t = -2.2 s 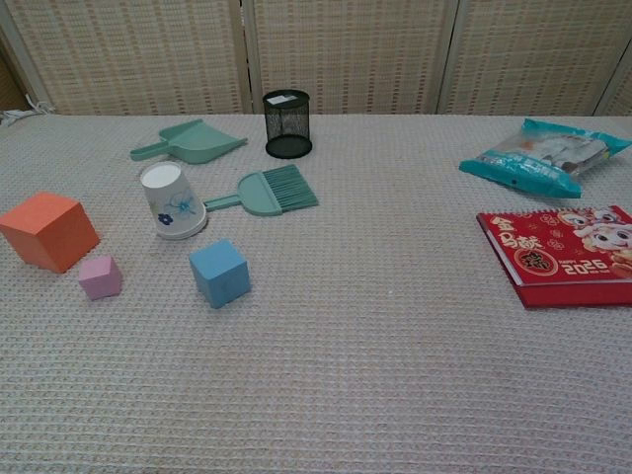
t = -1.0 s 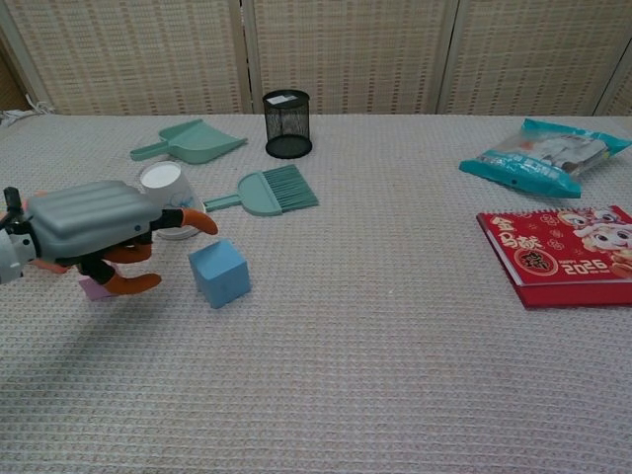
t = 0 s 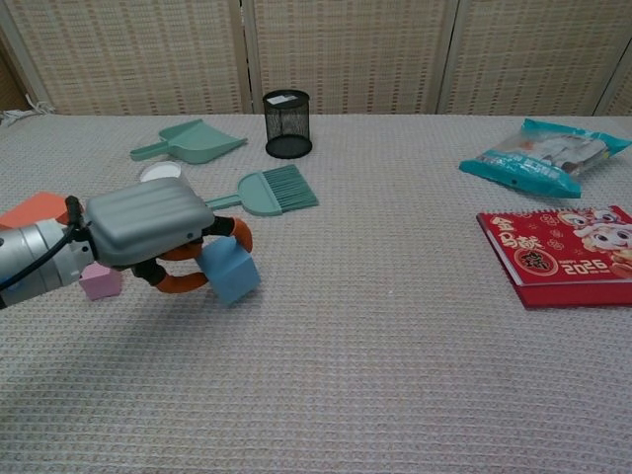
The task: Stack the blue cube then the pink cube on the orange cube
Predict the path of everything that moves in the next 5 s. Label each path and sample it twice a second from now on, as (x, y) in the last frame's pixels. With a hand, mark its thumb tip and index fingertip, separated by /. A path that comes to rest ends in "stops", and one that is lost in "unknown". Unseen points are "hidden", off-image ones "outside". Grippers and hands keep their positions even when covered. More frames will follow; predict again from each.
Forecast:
blue cube: (228, 270) (146, 201) (66, 173) (39, 182) (35, 187) (34, 192) stops
white paper cup with blue flowers: (173, 201) (173, 201) (147, 186) (142, 188) stops
silver robot hand with orange fingertips: (205, 277)/(247, 249) (125, 212)/(164, 180) (45, 181)/(85, 150) (18, 189)/(59, 159) (13, 194)/(54, 165) (12, 198)/(54, 168) (11, 199)/(55, 170) (11, 199)/(56, 171) (4, 203)/(55, 167) (0, 225)/(57, 180) (15, 273)/(83, 225)

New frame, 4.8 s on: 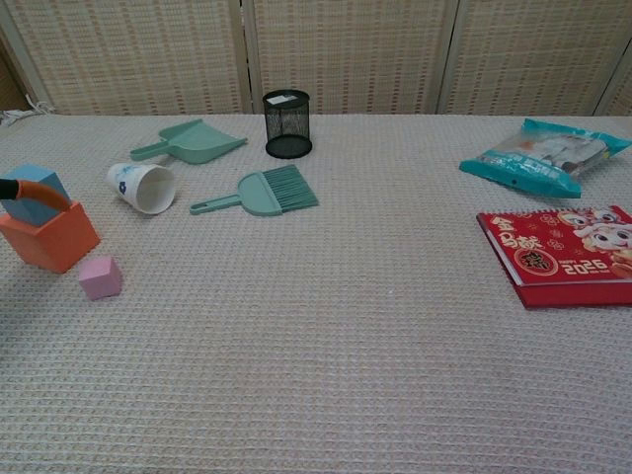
pink cube: (100, 277) (100, 277) (100, 277) (100, 277) (101, 277) (105, 276) (89, 266) (45, 219) (1, 158) (6, 157) (19, 163)
silver robot hand with orange fingertips: (0, 257)/(69, 207) (34, 287)/(101, 244) (57, 281)/(115, 249) (74, 289)/(123, 261) (81, 287)/(120, 265) (89, 286)/(122, 265) (72, 276)/(106, 254) (33, 230)/(59, 204) (0, 169)/(7, 143) (1, 167)/(17, 142) (4, 172)/(33, 150)

